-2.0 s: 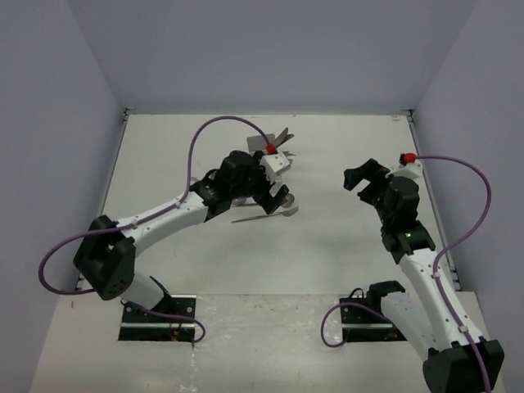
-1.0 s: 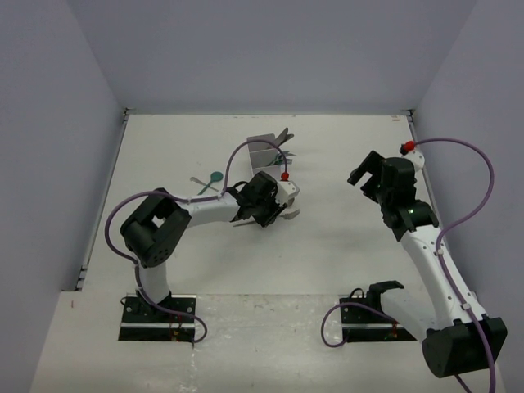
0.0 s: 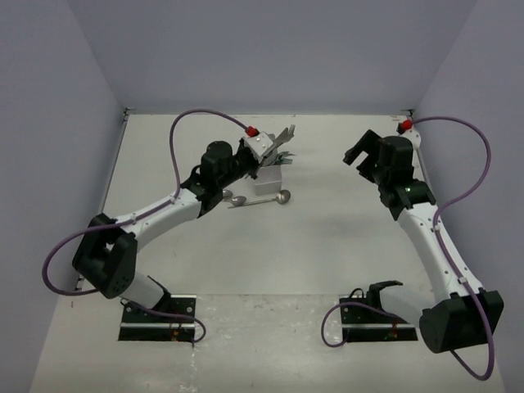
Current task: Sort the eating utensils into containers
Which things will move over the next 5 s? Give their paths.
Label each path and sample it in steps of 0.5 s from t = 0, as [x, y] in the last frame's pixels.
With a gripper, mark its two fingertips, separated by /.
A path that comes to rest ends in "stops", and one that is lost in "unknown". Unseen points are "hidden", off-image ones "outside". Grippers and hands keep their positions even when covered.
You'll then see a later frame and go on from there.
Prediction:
silver fork: [275, 147] [286, 138] [283, 151] stops
round-bowled silver spoon: [265, 200] [265, 200] [265, 200] [265, 200] [265, 200] [265, 200] [265, 200] [265, 200] [269, 210] [275, 208] [287, 164]
robot's left gripper: [272, 152]/[272, 152] [286, 136]/[286, 136] [279, 142]/[287, 152] [272, 142]/[288, 168] [261, 188]/[276, 209] [254, 193]/[270, 214] [256, 190]/[272, 209] [255, 204]/[270, 220] [263, 214]/[263, 214] [273, 213]/[273, 213] [278, 167]/[278, 167]
robot's right gripper: [348, 153]/[373, 169] [344, 150]/[369, 165] [339, 151]/[365, 164] [337, 149]/[362, 162] [333, 152]/[358, 164] [332, 155]/[357, 167] [332, 156]/[357, 167] [333, 157]/[358, 168] [334, 156]/[360, 167] stops

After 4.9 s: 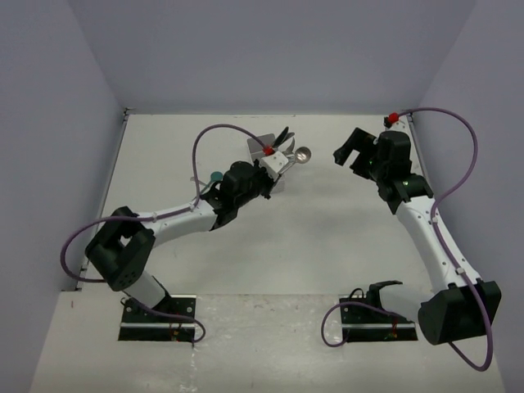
round-bowled silver spoon: [287, 168] [288, 155] [274, 164] stops
robot's left gripper: [281, 173]/[281, 173] [285, 157]/[285, 157] [287, 151]/[287, 151] [272, 149]/[285, 161] [275, 163]/[281, 170] [275, 164]/[275, 164] [273, 159]/[273, 159] [274, 162]/[274, 162] [276, 158]/[276, 158] stops
robot's right gripper: [336, 153]/[362, 164] [332, 154]/[357, 165] [305, 147]/[323, 156] [294, 145]/[314, 149] [303, 151]/[326, 155] [307, 152]/[331, 156] [308, 152]/[332, 156] [308, 152]/[332, 155] [289, 151]/[312, 152] [286, 145]/[309, 149] [295, 136]/[318, 136]

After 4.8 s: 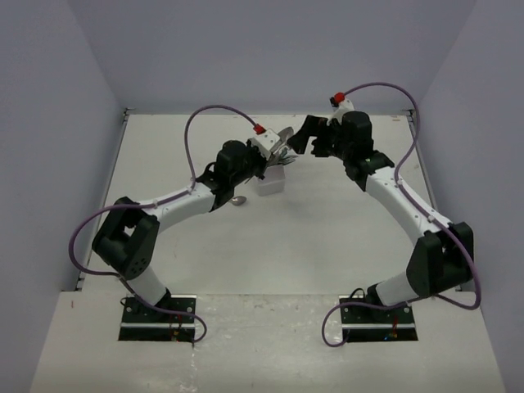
round-bowled silver spoon: [274, 156] [276, 170] [279, 179] [286, 161] [283, 156] [279, 158] [278, 160] [278, 160] stops
robot's left gripper: [274, 155]/[274, 155] [285, 155]/[285, 155] [282, 179]/[282, 179] [287, 165]/[287, 165] [288, 153]/[288, 153] [279, 157]/[282, 161] [268, 150]/[285, 170] [227, 110]/[257, 116] [200, 151]/[230, 151] [196, 155]/[227, 154] [194, 159]/[224, 158]
robot's right gripper: [289, 141]/[312, 142] [316, 139]/[340, 143] [323, 137]/[347, 143] [325, 138]/[349, 144] [327, 139]/[350, 145] [325, 139]/[348, 146] [322, 140]/[346, 146] [283, 144]/[307, 141] [280, 145]/[294, 143] [284, 146]/[287, 145] [289, 152]/[291, 152]

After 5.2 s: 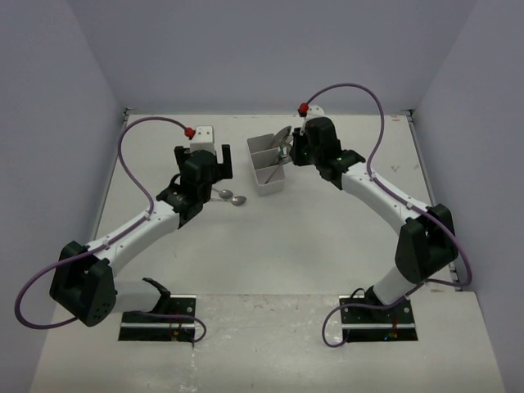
round-bowled silver spoon: [282, 165] [287, 174] stops
teal plastic spoon: hidden hidden hidden [206, 188] [204, 188] [209, 171] [241, 147] [280, 156] [285, 162] [280, 164] [282, 174]
robot's left gripper: [194, 159]/[224, 158] [205, 166]/[234, 174] [208, 161]/[232, 175] [186, 175]/[210, 185] [196, 185]/[206, 189] [203, 188]/[203, 188] [237, 146]/[237, 146] [282, 161]/[282, 161] [287, 167]/[287, 167] [279, 164]/[279, 165] [269, 145]/[278, 171]
robot's right gripper: [290, 153]/[293, 153] [284, 164]/[300, 164] [283, 156]/[311, 156] [294, 155]/[323, 157] [308, 150]/[337, 155] [313, 152]/[343, 157] [317, 154]/[346, 159] [362, 155]/[388, 171] [369, 156]/[396, 174] [372, 156]/[399, 174] [374, 156]/[400, 175]

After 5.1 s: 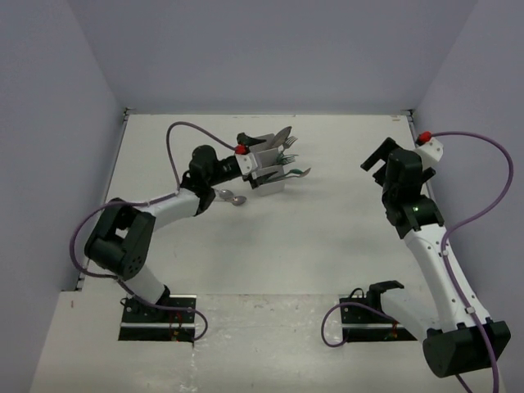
small silver spoon: [215, 188] [215, 188] [215, 188] [215, 188] [214, 189] [212, 192] [211, 194] [213, 190] [216, 174] [225, 142] [250, 148]
robot's left gripper: [266, 142]/[277, 171] [215, 132]/[220, 159] [212, 169]/[207, 192] [209, 178]/[206, 190] [214, 190]/[213, 193] [216, 196]/[215, 198] [216, 198]/[214, 202] [217, 197]/[217, 197] [221, 178]/[221, 178] [232, 134]/[232, 134] [266, 143]/[266, 143]
robot's right gripper: [373, 156]/[400, 174] [375, 152]/[402, 171] [375, 150]/[402, 168] [371, 150]/[399, 168] [372, 149]/[400, 167] [371, 154]/[399, 172] [371, 153]/[398, 171] [370, 149]/[397, 168] [376, 144]/[403, 163] [393, 141]/[419, 161] [392, 142]/[418, 162]

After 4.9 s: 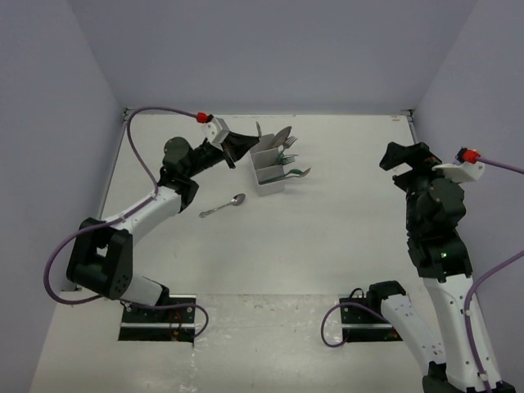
small silver spoon: [245, 144] [264, 160] [272, 171] [276, 177] stops
ornate silver spoon: [224, 205] [224, 205] [224, 205] [224, 205] [224, 205] [224, 205] [225, 195] [231, 174] [258, 142] [273, 157] [276, 171]
robot's left gripper: [259, 139]/[259, 139] [280, 161]/[280, 161] [281, 166]/[281, 166] [271, 153]/[277, 180] [238, 157]/[241, 184] [223, 192]/[227, 215] [224, 203]/[224, 203] [227, 167]/[227, 167] [267, 143]/[267, 143] [281, 159]/[281, 159] [277, 164]/[279, 171]
robot's right gripper: [392, 142]/[418, 162] [389, 143]/[415, 162] [389, 143]/[416, 163] [392, 142]/[419, 162] [390, 139]/[418, 158] [388, 144]/[417, 163] [388, 146]/[417, 164] [388, 153]/[417, 172] [394, 148]/[422, 168] [391, 146]/[420, 166] [389, 147]/[417, 167]

